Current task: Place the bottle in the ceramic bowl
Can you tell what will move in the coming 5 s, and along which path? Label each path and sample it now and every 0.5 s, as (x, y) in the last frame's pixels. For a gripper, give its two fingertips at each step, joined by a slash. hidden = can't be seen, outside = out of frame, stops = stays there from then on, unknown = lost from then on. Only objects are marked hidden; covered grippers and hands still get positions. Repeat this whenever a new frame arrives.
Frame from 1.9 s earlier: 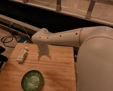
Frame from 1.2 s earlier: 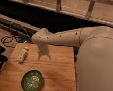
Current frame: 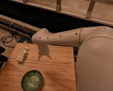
robot's right gripper: (40, 60)/(51, 59) (39, 57)/(50, 56) (31, 50)/(42, 47) (26, 48)/(37, 45) (25, 47)/(36, 44) (17, 46)/(27, 43) (16, 49)/(26, 45) (17, 50)/(27, 46) (17, 53)/(27, 51) (17, 54)/(27, 51) (16, 56)/(26, 53)

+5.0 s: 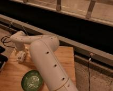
white labeled bottle: (22, 56) (20, 55) (19, 56) (19, 56) (21, 52) (26, 48) (29, 49) (29, 50) (32, 54) (32, 62) (32, 64)
robot's right gripper: (16, 56)/(26, 53) (14, 58)/(24, 55) (16, 60)/(23, 57) (20, 58)/(20, 58) (22, 54)/(23, 54) (26, 51)/(27, 51) (28, 53)/(29, 53) (28, 53)/(29, 53) (32, 56)/(32, 56) (32, 66)/(33, 65) (31, 67)/(32, 67)

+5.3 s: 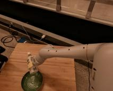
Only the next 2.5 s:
white labeled bottle: (32, 64) (35, 71) (34, 76) (34, 77) (34, 78) (34, 79)
robot's right gripper: (31, 67)/(32, 67) (34, 74)/(35, 74) (33, 80)/(34, 80) (29, 81)/(36, 79) (28, 82)/(38, 79) (28, 82)/(38, 79)

